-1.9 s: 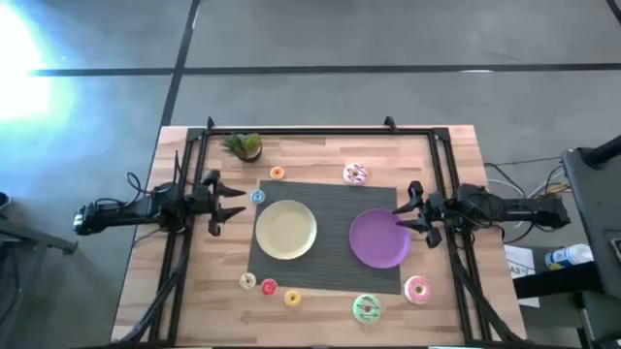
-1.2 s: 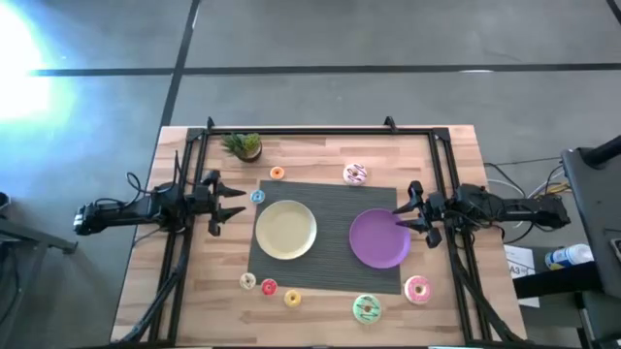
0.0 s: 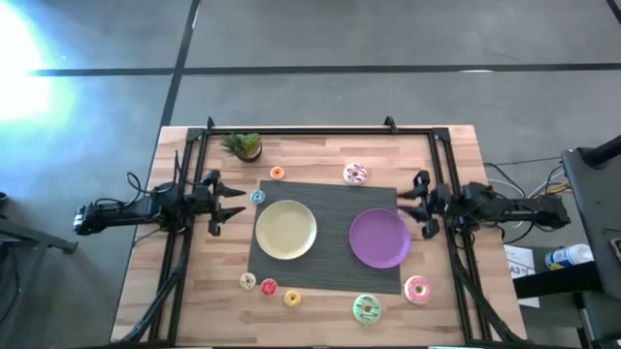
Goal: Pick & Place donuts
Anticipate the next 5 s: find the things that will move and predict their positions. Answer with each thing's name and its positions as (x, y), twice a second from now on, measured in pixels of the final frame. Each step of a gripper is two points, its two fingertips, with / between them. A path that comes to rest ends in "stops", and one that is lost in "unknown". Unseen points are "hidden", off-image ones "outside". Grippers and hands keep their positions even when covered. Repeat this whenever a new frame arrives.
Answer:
white donut with chocolate stripes: (355, 174) (355, 174) (355, 174) (355, 173) (355, 171) (355, 170) (353, 172) (352, 172) (361, 172) (367, 182) (371, 204)
robot's right gripper: (396, 204)/(395, 196) (411, 160)/(411, 163) (398, 147)/(399, 150) (368, 157)/(377, 158) (355, 175)/(368, 174) (359, 166)/(368, 165) (358, 169)/(360, 169) (352, 170)/(363, 169) (356, 175)/(361, 174) (371, 187)/(371, 186) (377, 223)/(378, 222)

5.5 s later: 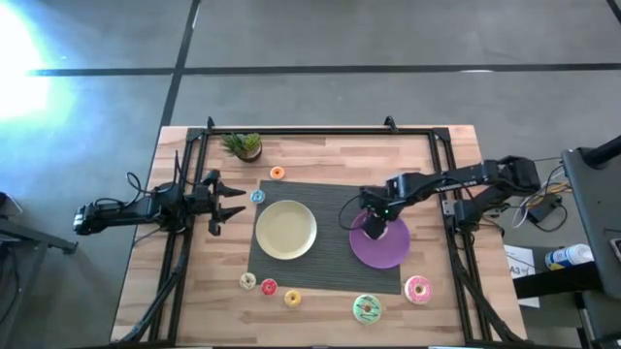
large pink donut: (418, 290) (418, 290) (418, 290) (414, 290) (408, 289) (402, 289) (398, 239) hidden hidden hidden (400, 246)
robot's right gripper: (375, 226)/(383, 217) (409, 261)/(411, 247) (422, 279)/(423, 265) (419, 284)/(421, 271) (421, 291)/(423, 287) (406, 282)/(406, 282) (406, 237)/(406, 237) (407, 244)/(418, 242) (390, 268)/(391, 256) (372, 296)/(370, 284) (366, 308)/(363, 296)

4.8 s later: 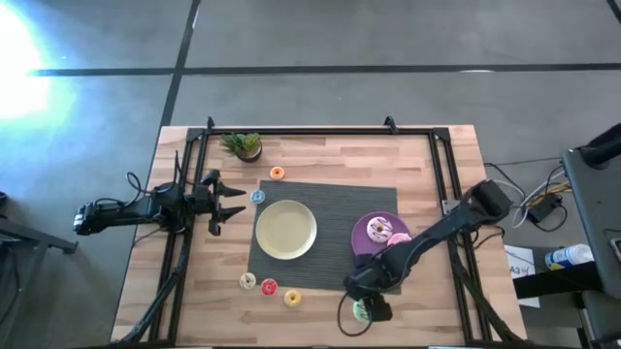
green striped donut: (367, 308) (367, 311) hidden hidden (377, 249) stops
robot's left gripper: (245, 194)/(246, 206) (246, 194)/(246, 206) (246, 194)/(246, 206) (246, 194)/(246, 206) (246, 194)/(246, 206) (243, 190)/(242, 202) (226, 170)/(220, 175) (241, 177)/(240, 176) (239, 196)/(245, 194) (246, 192)/(254, 192) (251, 193)/(259, 194)
robot's right gripper: (366, 305)/(363, 293) (368, 305)/(367, 297) (372, 291)/(372, 290) (387, 245)/(387, 245) (380, 250)/(388, 242) (356, 213)/(367, 204) (330, 177)/(341, 174) (318, 164)/(328, 160) (314, 160)/(324, 156) stops

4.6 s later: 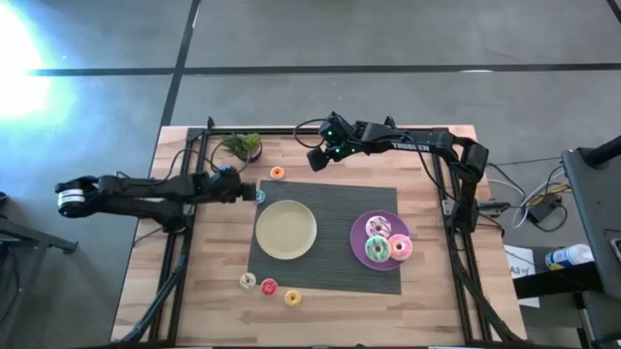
small blue donut: (257, 197) (258, 197) (259, 197) (273, 198) (272, 221) stops
robot's left gripper: (248, 190)/(256, 190) (251, 194)/(259, 196) (259, 193)/(260, 194) (273, 194)/(273, 194) (275, 217)/(275, 218) (261, 209)/(266, 212) (246, 194)/(252, 196) (256, 178)/(261, 178) (270, 169)/(275, 171) (274, 170)/(278, 172) (277, 167)/(277, 167)
robot's right gripper: (314, 160)/(324, 156) (314, 162)/(324, 157) (314, 162)/(323, 158) (315, 161)/(325, 156) (316, 163)/(325, 158) (312, 162)/(321, 156) (294, 170)/(302, 165) (302, 166)/(309, 157) (314, 163)/(322, 155) stops

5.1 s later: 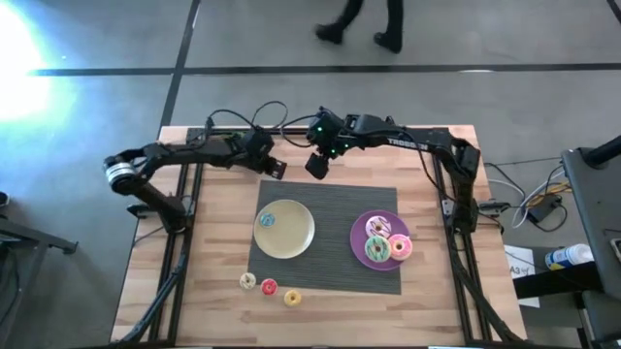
small orange and red donut: (278, 170) (285, 174) (283, 180) (284, 185) (285, 189) (285, 191) (285, 191) (284, 191) hidden (301, 202) (302, 215)
robot's left gripper: (279, 166)/(279, 166) (284, 170)/(284, 170) (283, 177)/(283, 177) (284, 183)/(284, 183) (286, 187)/(286, 187) (287, 188)/(287, 188) (288, 191)/(288, 191) (288, 189)/(288, 190) (288, 189)/(288, 190) (286, 177)/(287, 178) (267, 167)/(269, 170)
robot's right gripper: (311, 163)/(317, 153) (301, 186)/(298, 171) (300, 199)/(298, 182) (299, 199)/(295, 183) (295, 198)/(290, 183) (291, 200)/(287, 185) (290, 200)/(286, 184) (292, 201)/(288, 186) (295, 199)/(294, 196) (304, 203)/(304, 203) (301, 215)/(301, 215)

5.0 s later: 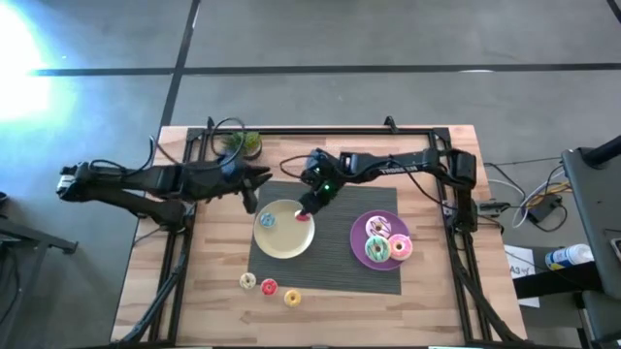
small orange and red donut: (302, 215) (305, 228) (303, 227) (302, 226) hidden (305, 217) stops
robot's left gripper: (267, 167)/(269, 170) (266, 168)/(268, 172) (263, 170)/(265, 173) (260, 170)/(262, 173) (257, 173)/(259, 176) (246, 208)/(248, 211) (249, 248)/(251, 250) (248, 266)/(253, 271) (240, 274)/(247, 280) (244, 277)/(250, 283) (247, 280)/(249, 283)
robot's right gripper: (301, 215)/(301, 215) (304, 226)/(305, 226) (297, 228)/(297, 228) (302, 222)/(304, 221) (301, 214)/(307, 208) (307, 195)/(312, 187) (326, 194)/(331, 185) (334, 218)/(337, 208) (342, 223)/(344, 216) (338, 222)/(340, 215) (337, 219)/(340, 213)

